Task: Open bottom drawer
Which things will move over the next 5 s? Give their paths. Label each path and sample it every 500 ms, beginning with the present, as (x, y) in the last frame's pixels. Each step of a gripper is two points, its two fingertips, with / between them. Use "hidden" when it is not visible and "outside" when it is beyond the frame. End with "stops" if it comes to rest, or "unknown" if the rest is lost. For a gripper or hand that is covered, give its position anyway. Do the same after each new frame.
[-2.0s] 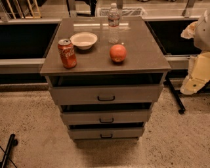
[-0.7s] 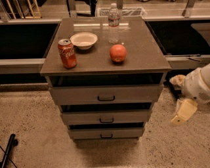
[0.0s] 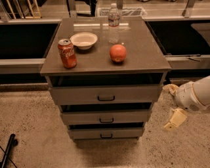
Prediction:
robot gripper with cream fingers: (163, 88)/(164, 129) (155, 98)/(157, 137) (147, 105)/(149, 142) (142, 110)/(143, 146) (142, 114)/(144, 149) (142, 119)/(146, 151) (141, 123)/(147, 155) (133, 128)/(139, 157) (130, 134)/(135, 160) (130, 132)/(134, 159) (130, 130)/(133, 156)

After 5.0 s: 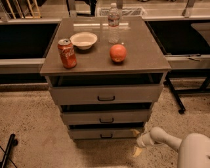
grey drawer with black handle: (106, 132) (106, 132) (106, 132) (106, 132) (106, 132) (106, 132) (106, 133) (106, 135) (106, 138) (107, 141) (107, 141)
robot gripper with cream fingers: (130, 130)/(133, 156) (130, 126)/(132, 152) (128, 124)/(131, 150) (128, 125)/(130, 147) (128, 126)/(130, 147) (128, 128)/(130, 148) (128, 129)/(130, 150) (128, 134)/(130, 151) (129, 140)/(130, 153) (128, 142)/(132, 160) (128, 137)/(134, 162)

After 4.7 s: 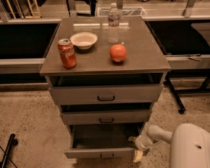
grey drawer with black handle: (107, 141) (107, 141) (107, 141) (107, 142) (107, 144) (107, 146) (107, 146) (107, 146) (107, 146) (107, 146) (107, 148)
robot gripper with cream fingers: (128, 139)/(134, 162) (128, 136)/(134, 163) (129, 139)/(134, 165) (130, 146)/(133, 164) (131, 152)/(133, 158) (133, 153)/(134, 158) (131, 147)/(134, 156) (129, 144)/(131, 149) (128, 149)/(129, 151) (127, 153)/(128, 155) (128, 155)/(129, 157)

